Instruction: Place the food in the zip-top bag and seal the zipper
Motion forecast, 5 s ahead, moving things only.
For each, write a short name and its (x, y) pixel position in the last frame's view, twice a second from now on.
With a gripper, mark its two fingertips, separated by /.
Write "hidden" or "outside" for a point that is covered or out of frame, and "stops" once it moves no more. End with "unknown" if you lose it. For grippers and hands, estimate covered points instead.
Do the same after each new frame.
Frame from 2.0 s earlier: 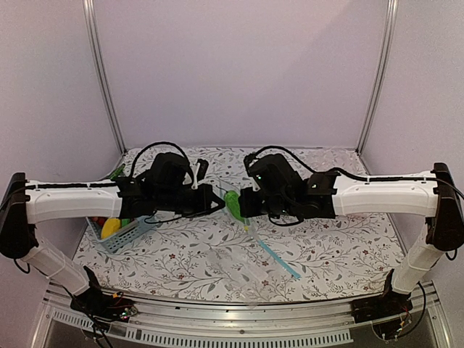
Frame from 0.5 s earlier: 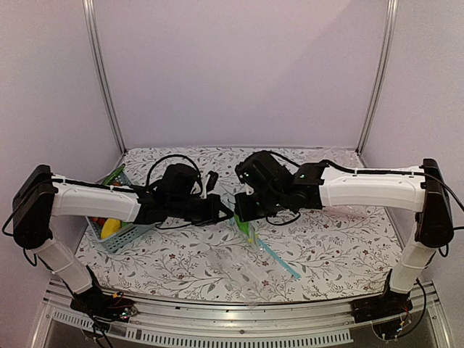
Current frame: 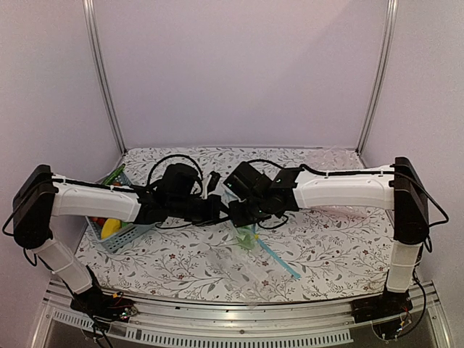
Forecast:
green toy vegetable: (245, 235) (243, 236) (242, 234) (240, 223) (240, 223) (240, 224) (241, 225) stops
robot's left gripper: (233, 215)/(233, 215) (233, 215)/(233, 215) (230, 214)/(230, 214) (228, 213)/(228, 213) (228, 214)/(228, 214) (228, 214)/(228, 214) (222, 218)/(222, 218) (215, 217)/(227, 215) (190, 195)/(210, 192) (131, 189)/(151, 183) (111, 205)/(122, 200)
robot's right gripper: (238, 216)/(240, 216) (235, 218)/(237, 218) (234, 217)/(237, 217) (247, 198)/(255, 198) (243, 212)/(253, 210) (238, 210)/(244, 208) (242, 209)/(242, 209) (246, 208)/(246, 208) stops

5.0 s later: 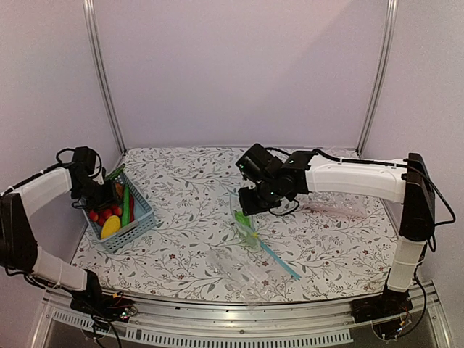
green toy vegetable: (244, 225) (245, 225) (245, 223) (245, 223) (245, 223) (244, 223) (242, 221) (240, 218) (241, 218) (247, 220) (255, 221)
yellow toy fruit: (110, 228) (110, 228) (111, 229) (111, 229) (110, 229) (107, 221) (136, 204) (182, 196) (218, 197) (224, 199) (227, 205)
robot's left gripper: (110, 206)/(121, 201) (106, 218)/(118, 214) (100, 224)/(117, 217) (108, 225)/(123, 219) (108, 231)/(124, 227) (101, 217)/(116, 213) (112, 195)/(126, 188) (181, 193)/(195, 185) (217, 191)/(229, 180) (223, 192)/(234, 181) (220, 202)/(232, 192)
robot's right gripper: (248, 207)/(248, 207) (249, 207)/(249, 207) (248, 205)/(248, 205) (248, 206)/(248, 206) (248, 205)/(248, 205) (247, 205)/(247, 205) (246, 205)/(246, 205) (243, 201)/(243, 201) (242, 201)/(242, 201) (242, 200)/(242, 200) (238, 200)/(238, 200)

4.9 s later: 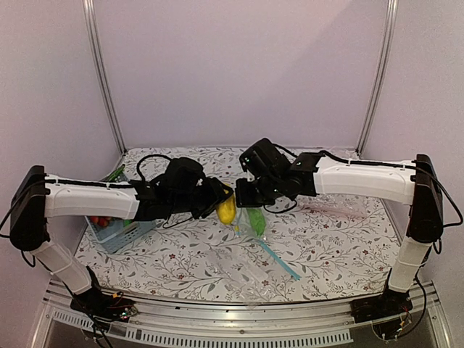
clear zip-top bag with blue zipper: (251, 217) (245, 217) (234, 215) (237, 215) (241, 215) (240, 214) (239, 214) (239, 214) (241, 210) stops
green toy vegetable: (256, 220) (247, 222) (233, 220) (237, 218) (240, 215) (240, 215) (239, 215) (239, 215) (241, 212) (245, 207) (243, 208)
yellow toy fruit: (226, 204) (220, 204) (202, 196) (123, 204) (116, 218) (112, 225) (112, 227) (112, 228) (112, 229) (112, 224) (128, 190)
robot's left gripper: (220, 202)/(231, 191) (222, 212)/(233, 201) (196, 193)/(208, 184) (116, 201)/(129, 193) (111, 213)/(126, 205) (100, 215)/(120, 208) (102, 219)/(119, 215) (104, 218)/(123, 215) (104, 224)/(122, 223) (104, 225)/(119, 224) (117, 181)/(132, 177)
robot's right gripper: (238, 199)/(238, 199) (240, 204)/(240, 204) (240, 203)/(240, 203) (242, 201)/(242, 201) (243, 199)/(243, 199) (243, 199)/(243, 199) (243, 200)/(243, 200) (243, 200)/(243, 200) (245, 197)/(245, 197) (249, 192)/(249, 192) (246, 193)/(247, 193)

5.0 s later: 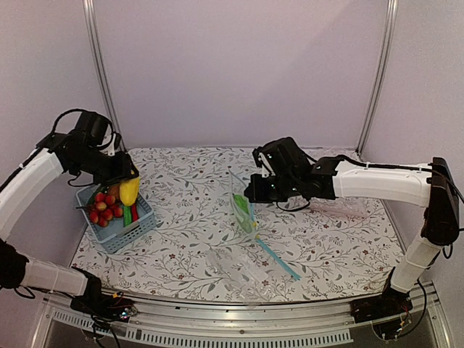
green toy vegetable: (243, 208) (242, 211) (239, 213) (235, 215) (241, 214) (247, 217) (249, 219) (250, 218) (246, 215) stops
yellow toy fruit: (129, 187) (189, 181) (223, 177) (229, 179) (228, 185) (230, 196) (233, 208) (236, 212) (234, 207) (233, 207) (232, 210)
robot's left gripper: (123, 180)/(137, 175) (195, 176)/(206, 170) (216, 164)/(228, 159) (220, 173)/(234, 170) (217, 176)/(231, 173) (221, 189)/(234, 186) (225, 204)/(238, 196) (224, 209)/(242, 198) (213, 201)/(235, 193) (201, 199)/(220, 193) (207, 208)/(222, 202)
robot's right gripper: (246, 193)/(246, 193) (245, 197)/(245, 197) (241, 197)/(241, 197) (238, 195)/(238, 195) (238, 194)/(238, 194) (240, 190)/(240, 190) (240, 190)/(240, 190) (240, 189)/(240, 189) (240, 190)/(240, 190) (239, 190)/(239, 190) (236, 193)/(236, 193)

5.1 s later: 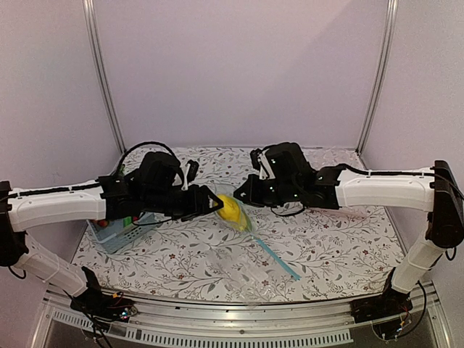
clear zip-top bag with blue zipper: (236, 210) (235, 214) (235, 217) (238, 219) (239, 219) (237, 221) (233, 223) (228, 223) stops
green toy vegetable: (243, 217) (242, 220) (240, 223) (242, 225) (243, 225) (241, 228) (236, 232) (232, 233) stops
yellow toy fruit: (231, 211) (237, 216) (235, 220) (238, 223) (240, 223) (239, 225) (234, 227) stops
robot's left gripper: (208, 209)/(222, 204) (210, 214)/(222, 210) (208, 213)/(224, 206) (208, 220)/(221, 215) (217, 222)/(224, 219) (226, 217)/(226, 217) (222, 215)/(223, 215) (217, 216)/(217, 216) (216, 216)/(217, 216) (216, 216)/(216, 215) (205, 215)/(216, 205)
robot's right gripper: (235, 194)/(235, 194) (229, 197)/(229, 197) (231, 202)/(231, 202) (237, 203)/(237, 203) (239, 205)/(239, 205) (238, 205)/(238, 205) (233, 213)/(244, 212) (246, 230)/(261, 224) (240, 240)/(252, 233) (242, 235)/(243, 235) (244, 233)/(244, 233)

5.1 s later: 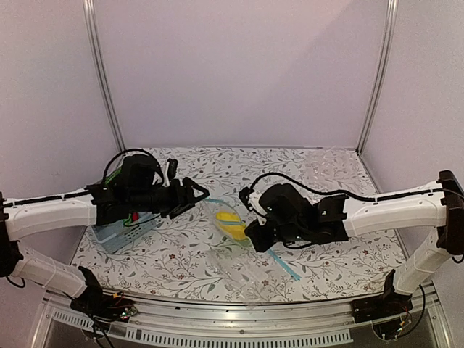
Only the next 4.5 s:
clear zip-top bag with blue zipper: (229, 224) (227, 236) (226, 244) (229, 246) (233, 251) (234, 255) (230, 256) (224, 259) (231, 253) (234, 251)
green toy vegetable: (234, 236) (233, 248) (233, 257) (236, 258) (238, 263) (238, 268) (237, 268) (235, 270) (238, 265) (240, 263)
yellow toy fruit: (232, 225) (228, 235) (227, 243) (228, 244) (230, 246) (230, 250) (228, 252) (224, 256) (227, 250) (227, 248)
robot's left gripper: (194, 204)/(208, 193) (192, 181)/(199, 193) (230, 208)/(229, 229) (241, 219)/(239, 232) (242, 226)/(240, 237) (243, 227)/(242, 240) (244, 232)/(243, 240) (242, 237)/(242, 238) (241, 228)/(239, 244) (236, 211)/(233, 235)
robot's right gripper: (246, 231)/(246, 231) (245, 230)/(245, 230) (246, 242)/(246, 242) (246, 242)/(246, 242) (247, 242)/(247, 242) (247, 243)/(247, 243) (246, 245)/(246, 245) (247, 243)/(247, 243) (248, 237)/(248, 237) (249, 238)/(249, 238)

